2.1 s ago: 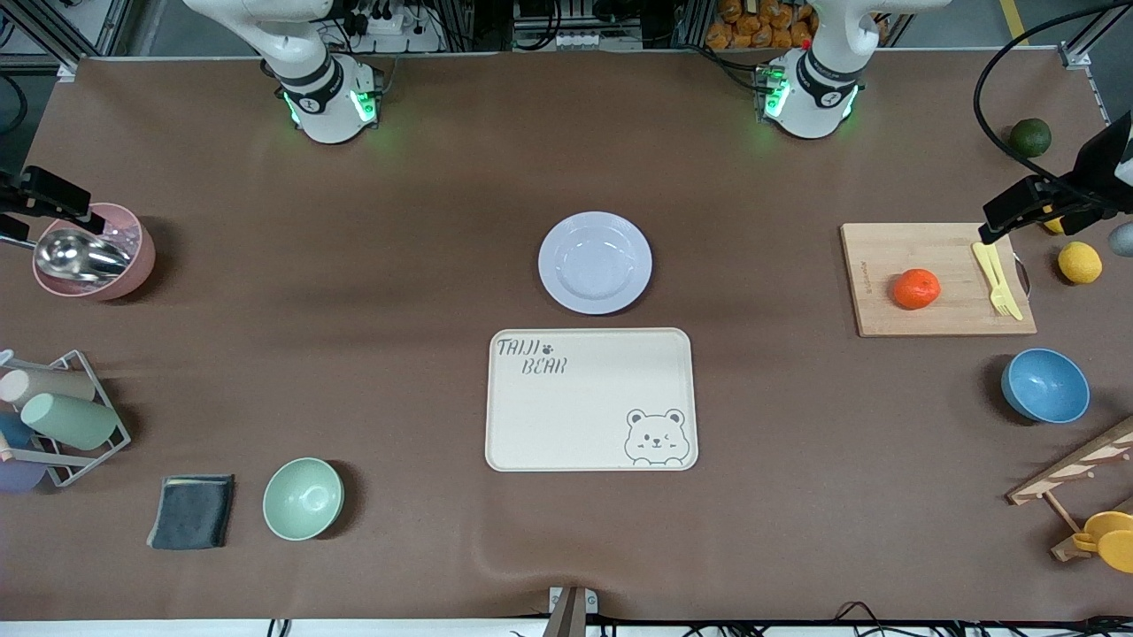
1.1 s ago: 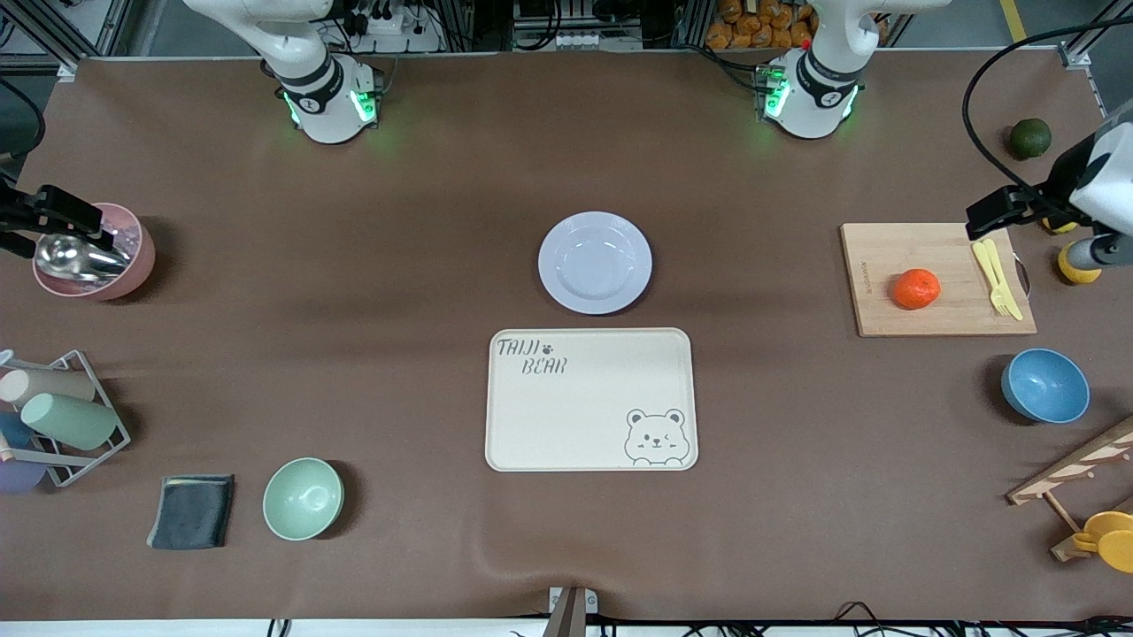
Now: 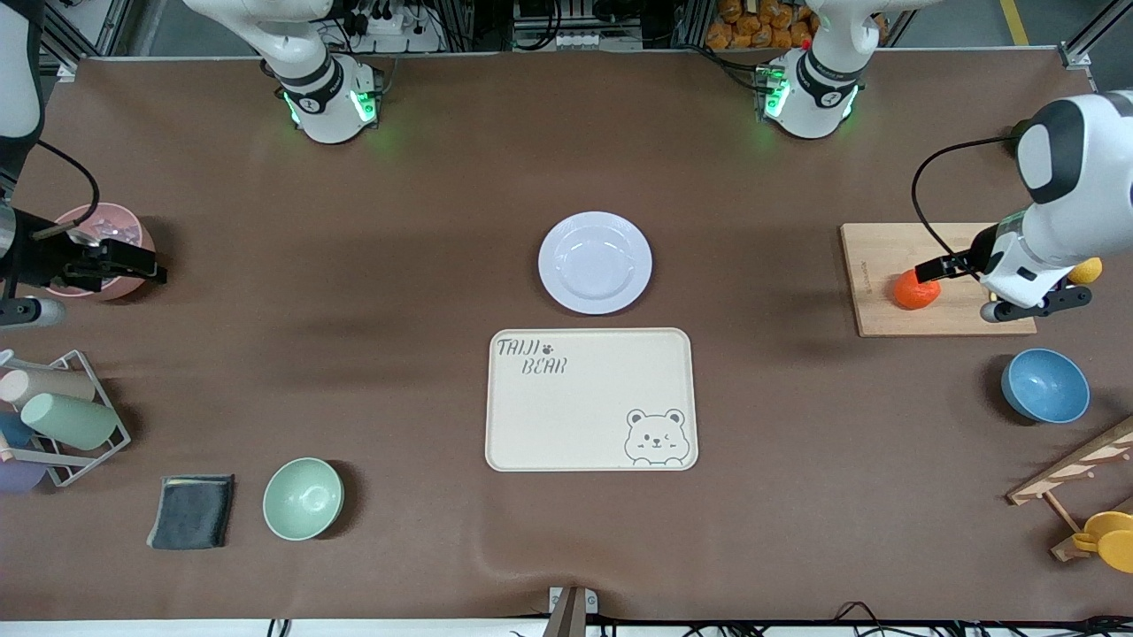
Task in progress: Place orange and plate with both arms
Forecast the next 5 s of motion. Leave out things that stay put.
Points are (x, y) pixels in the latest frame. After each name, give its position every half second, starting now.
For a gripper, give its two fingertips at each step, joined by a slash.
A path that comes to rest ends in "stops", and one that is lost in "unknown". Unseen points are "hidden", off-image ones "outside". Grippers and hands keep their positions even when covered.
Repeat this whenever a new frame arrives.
orange: (915, 288) (915, 288) (915, 288) (915, 288) (915, 288) (924, 294) (934, 301) (874, 300) (788, 296) (714, 284) (667, 269)
robot's left gripper: (921, 278)/(974, 266) (925, 285)/(972, 273) (912, 288)/(957, 277) (907, 293)/(950, 282) (902, 298)/(945, 287) (899, 297)/(935, 288) (912, 304)/(945, 299) (891, 323)/(929, 320) (777, 314)/(814, 303) (701, 298)/(735, 282) (635, 277)/(666, 260)
robot's right gripper: (103, 284)/(163, 277) (114, 288)/(172, 280) (139, 295)/(191, 287) (176, 294)/(220, 286) (209, 300)/(244, 295) (227, 295)/(259, 291) (244, 290)/(272, 287) (274, 283)/(296, 283) (299, 287)/(322, 287) (335, 286)/(354, 286) (390, 287)/(410, 284)

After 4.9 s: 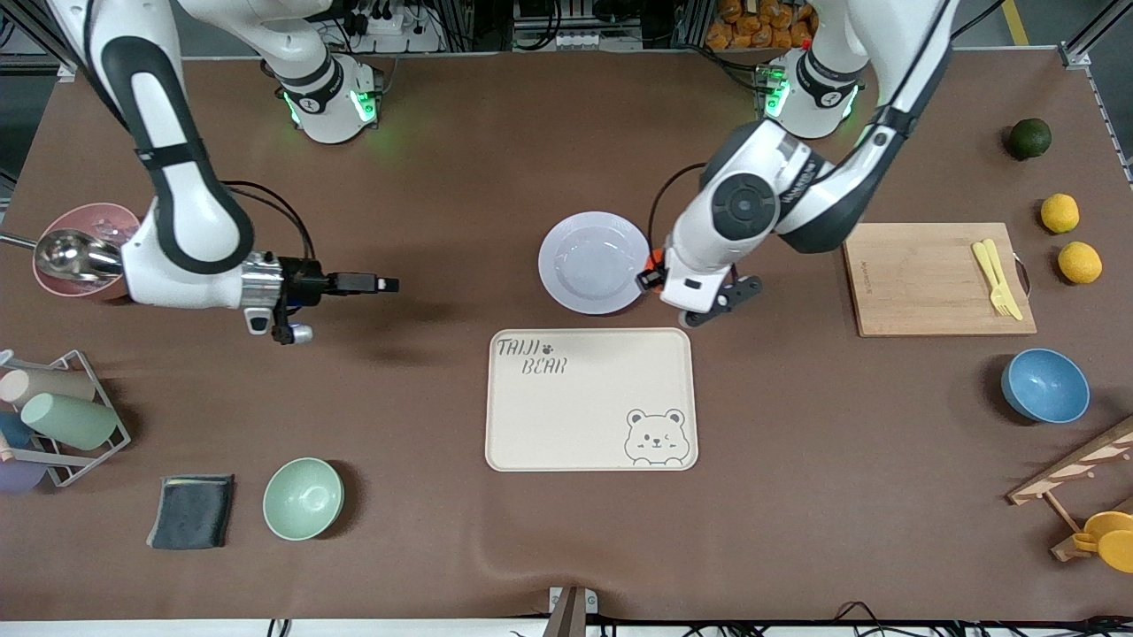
orange: (667, 269) hidden hidden (598, 262) (598, 262) (598, 262) (598, 262) (600, 262) (607, 261) (618, 260) (616, 288)
white round plate: (595, 262) (595, 262) (595, 262) (595, 262) (595, 262) (595, 262) (595, 262) (597, 262) (604, 261) (613, 258) (611, 283)
robot's left gripper: (650, 283)/(682, 265) (589, 265)/(617, 246) (586, 265)/(612, 247) (583, 285)/(619, 258) (666, 321)/(709, 290) (801, 342)/(855, 316) (884, 303)/(946, 278) (970, 285)/(1038, 268) (981, 273)/(1050, 259) (981, 262)/(1051, 248) (981, 260)/(1050, 246)
robot's right gripper: (379, 287)/(398, 285) (399, 285)/(418, 278) (425, 288)/(440, 279) (457, 278)/(472, 269) (509, 266)/(525, 256) (521, 269)/(533, 259) (538, 264)/(549, 256) (548, 264)/(557, 256) (555, 261)/(556, 260) stops

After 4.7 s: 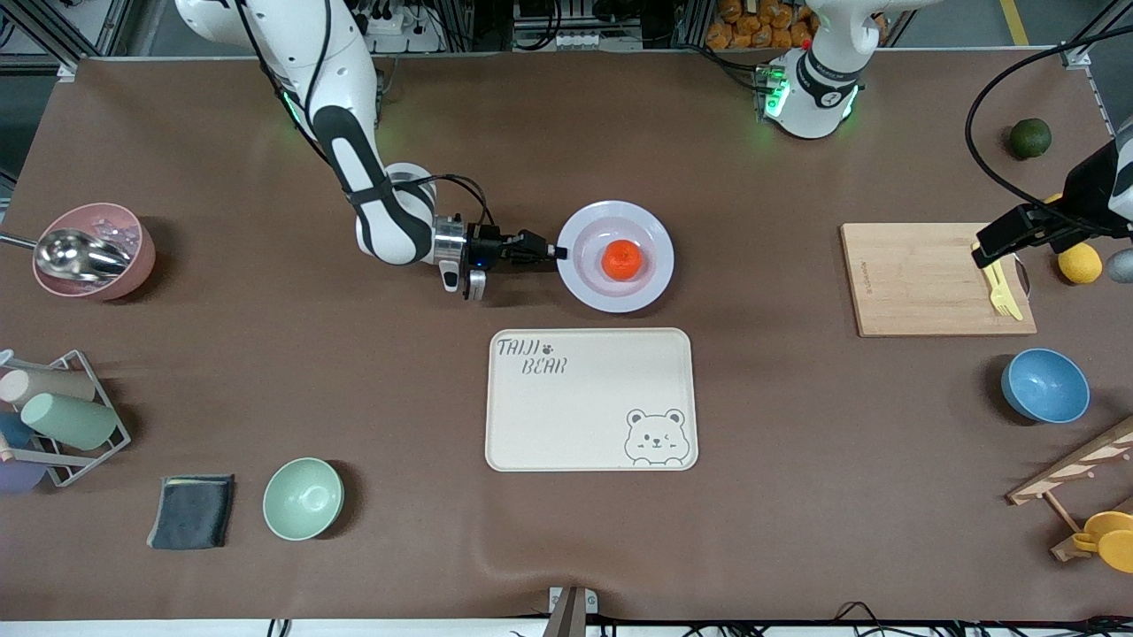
orange: (621, 260) (614, 301) (606, 342) (599, 377) (596, 387) stops
white round plate: (616, 257) (608, 296) (601, 336) (594, 369) (591, 379) stops
robot's right gripper: (568, 254)/(568, 253) (555, 276)/(555, 275) (544, 328)/(544, 327) (547, 357)/(548, 356) (541, 367)/(544, 366) (533, 364)/(543, 363) (526, 362)/(538, 363) (481, 367)/(501, 370) (386, 371)/(415, 374) (299, 376)/(341, 374) (208, 366)/(260, 351)

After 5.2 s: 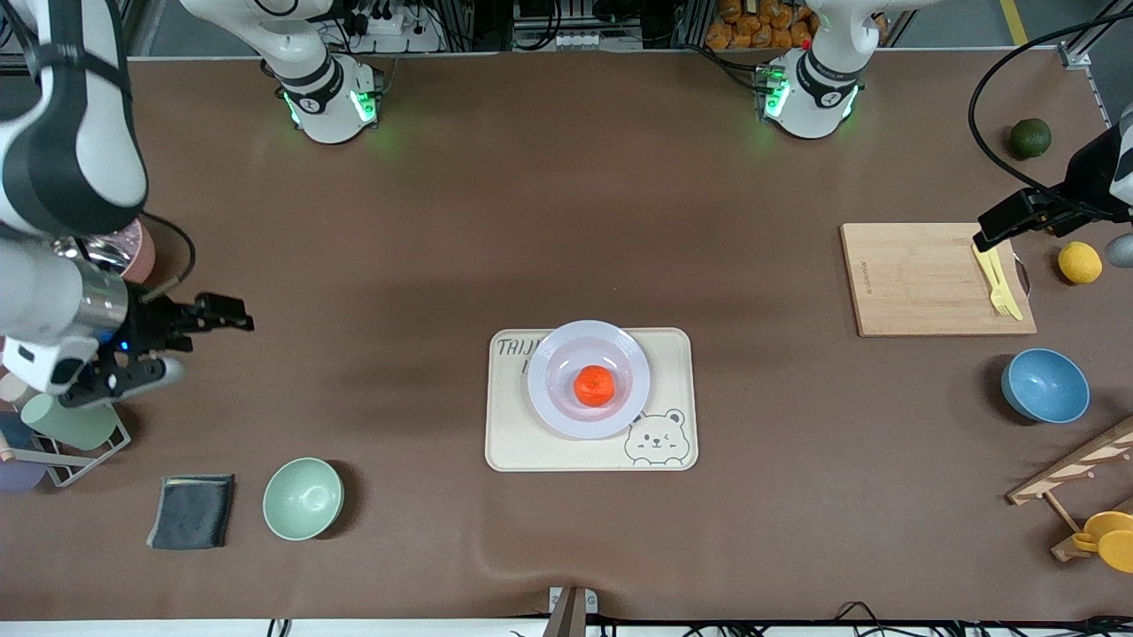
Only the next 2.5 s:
robot's left gripper: (980, 246)/(1050, 231) (982, 243)/(1053, 228) (983, 243)/(1053, 228) (986, 237)/(1057, 223) (998, 232)/(1070, 217) (998, 227)/(1072, 211)
robot's right gripper: (193, 344)/(249, 325) (134, 271)/(198, 254) (115, 255)/(179, 247) (130, 253)/(194, 247) (111, 252)/(176, 249) (107, 257)/(174, 254)

